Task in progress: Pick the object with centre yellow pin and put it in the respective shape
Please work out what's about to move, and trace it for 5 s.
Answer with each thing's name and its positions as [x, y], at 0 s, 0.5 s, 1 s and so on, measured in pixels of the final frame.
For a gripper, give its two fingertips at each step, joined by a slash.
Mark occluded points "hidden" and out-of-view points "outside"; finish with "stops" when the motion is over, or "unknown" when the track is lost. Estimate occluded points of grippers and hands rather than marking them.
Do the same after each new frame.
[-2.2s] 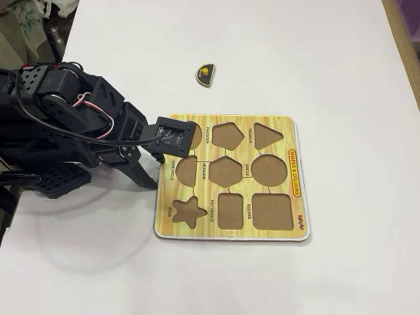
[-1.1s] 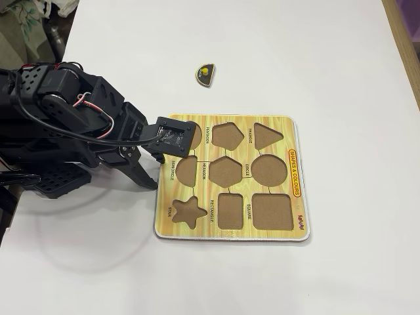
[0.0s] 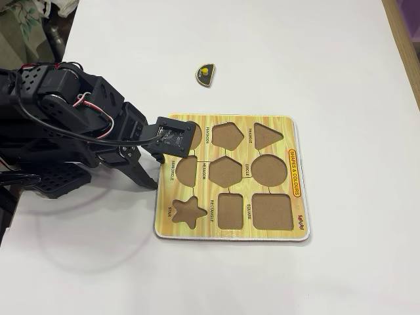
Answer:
gripper: [163, 167]/[156, 188] [163, 167]/[156, 188] [164, 162]/[158, 184] [167, 126]/[166, 149] [174, 86]/[182, 104] [177, 50]/[190, 64] [187, 54]/[200, 67] [196, 61]/[209, 73] [193, 74]/[206, 86] [198, 73]/[211, 84] [199, 72]/[212, 84]

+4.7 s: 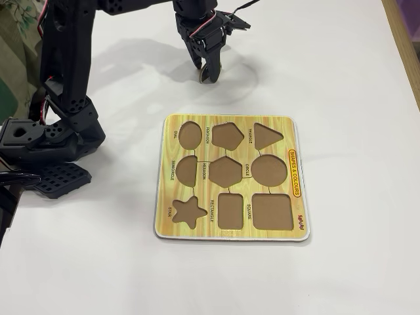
gripper: [200, 72]/[212, 84] [201, 67]/[214, 79] [195, 61]/[208, 74] [199, 66]/[212, 79] [196, 73]/[209, 85] [196, 73]/[209, 84] [196, 70]/[209, 82] [201, 66]/[213, 78] [200, 67]/[206, 72] [204, 64]/[210, 70] [200, 69]/[202, 71]

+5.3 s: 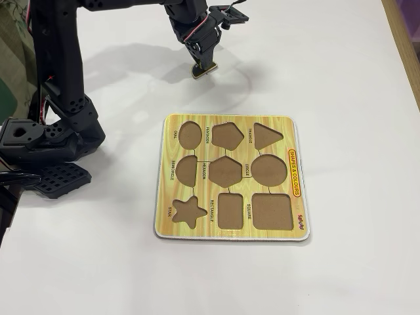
black semicircle piece with yellow pin: [203, 69] [208, 79] [207, 95] [189, 105] [186, 118] [188, 132] [184, 142] [186, 150] [189, 159] [192, 167] [198, 161]
gripper: [201, 68]/[203, 70] [206, 78]/[208, 80] [204, 95]/[207, 96] [185, 105]/[188, 106] [187, 113]/[190, 113] [186, 131]/[190, 131] [183, 142]/[187, 142] [181, 153]/[185, 153] [175, 166]/[179, 166] [191, 167]/[194, 167] [196, 161]/[199, 160]

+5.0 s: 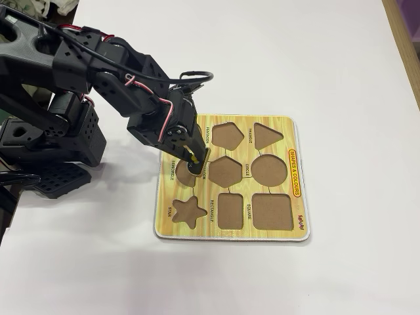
black semicircle piece with yellow pin: [198, 161] [196, 161] [189, 157] [184, 157] [178, 167] [179, 171] [184, 166] [188, 157] [186, 156] [183, 162] [180, 170]
gripper: [196, 161]/[199, 160] [197, 162]/[201, 160] [189, 158]/[193, 157] [184, 158]/[188, 157] [178, 168]/[182, 167] [177, 173]/[181, 173] [186, 166]/[190, 165] [189, 159]/[192, 158] [185, 157]/[189, 156] [183, 166]/[187, 165] [178, 172]/[182, 171]

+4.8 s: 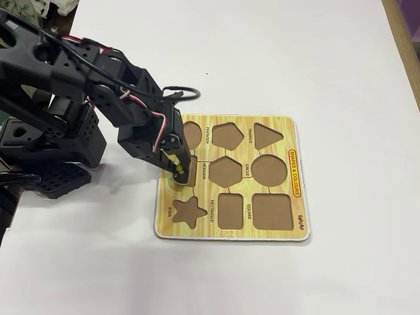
gripper: [180, 171]/[184, 170] [178, 173]/[182, 172] [187, 174]/[191, 173] [186, 175]/[190, 174] [188, 170]/[191, 168] [188, 170]/[191, 169] [188, 170]/[191, 169] [188, 166]/[192, 165] [186, 166]/[190, 165] stops

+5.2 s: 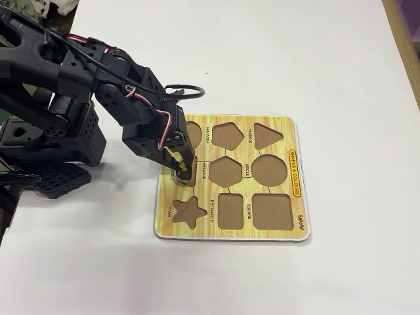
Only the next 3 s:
black semicircle piece with yellow pin: [184, 167] [183, 170] [184, 172] [186, 176] stops
gripper: [183, 168]/[187, 167] [183, 171]/[186, 170] [183, 171]/[194, 169] [190, 165]/[232, 159] [205, 145]/[227, 170] [206, 134]/[202, 178] [203, 148]/[194, 192]

